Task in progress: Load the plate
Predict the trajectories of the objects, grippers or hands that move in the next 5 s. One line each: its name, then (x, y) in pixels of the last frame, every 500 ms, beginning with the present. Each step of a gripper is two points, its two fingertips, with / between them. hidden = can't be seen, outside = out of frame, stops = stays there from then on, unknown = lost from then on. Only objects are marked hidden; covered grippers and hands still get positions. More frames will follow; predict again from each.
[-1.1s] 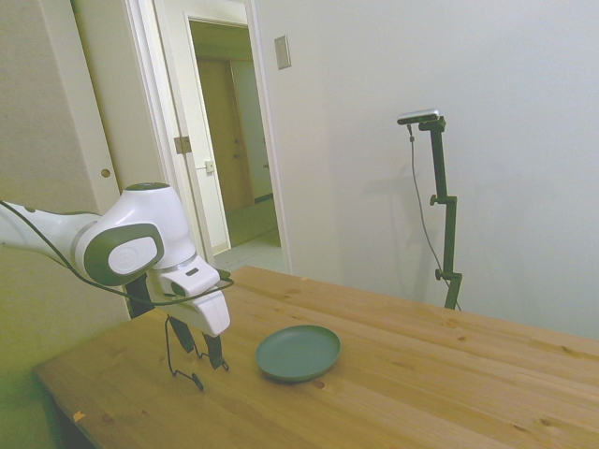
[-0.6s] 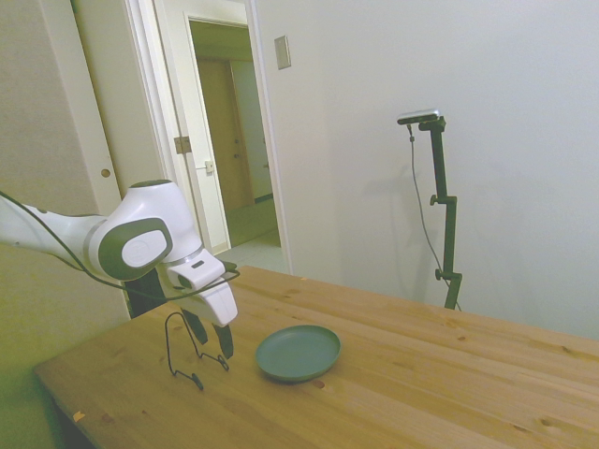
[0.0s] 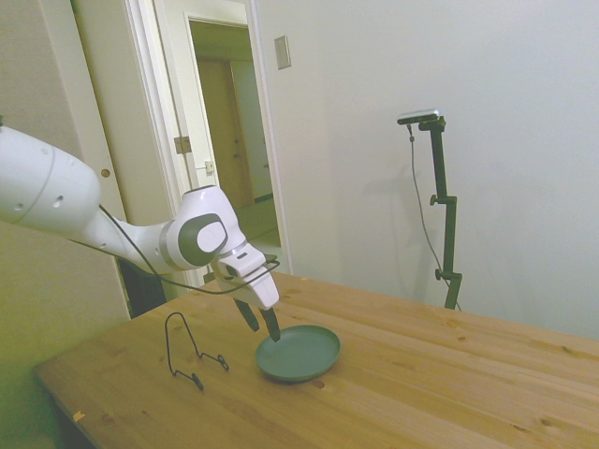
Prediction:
green plate: (298, 354) (298, 354) (298, 354) (298, 354) (299, 354) (302, 355) (298, 356) (289, 356) (278, 337) (250, 293) (209, 276)
gripper: (274, 336)/(256, 327) (274, 335)/(258, 328) (277, 340)/(262, 337) (280, 345)/(265, 342) (281, 346)/(266, 343) (279, 347)/(269, 345) (276, 347)/(273, 346) (273, 340)/(273, 340) (261, 307)/(261, 307) (232, 251)/(232, 251) (201, 233)/(201, 233)

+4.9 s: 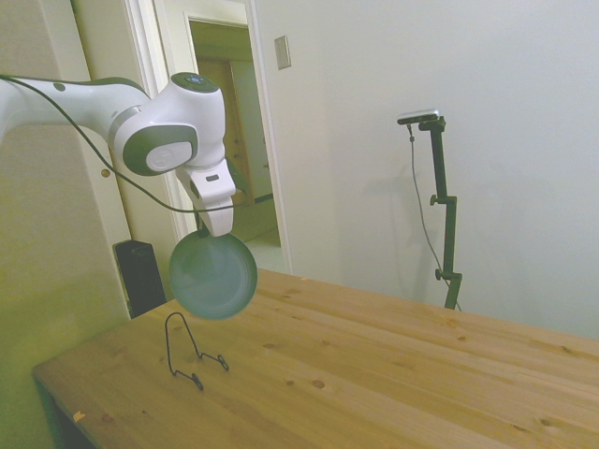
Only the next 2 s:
green plate: (213, 275) (190, 280) (187, 298) (185, 316) (183, 330)
gripper: (204, 234)/(204, 234) (184, 240)/(184, 240) (175, 262)/(175, 262) (175, 279)/(175, 279) (177, 288)/(177, 288)

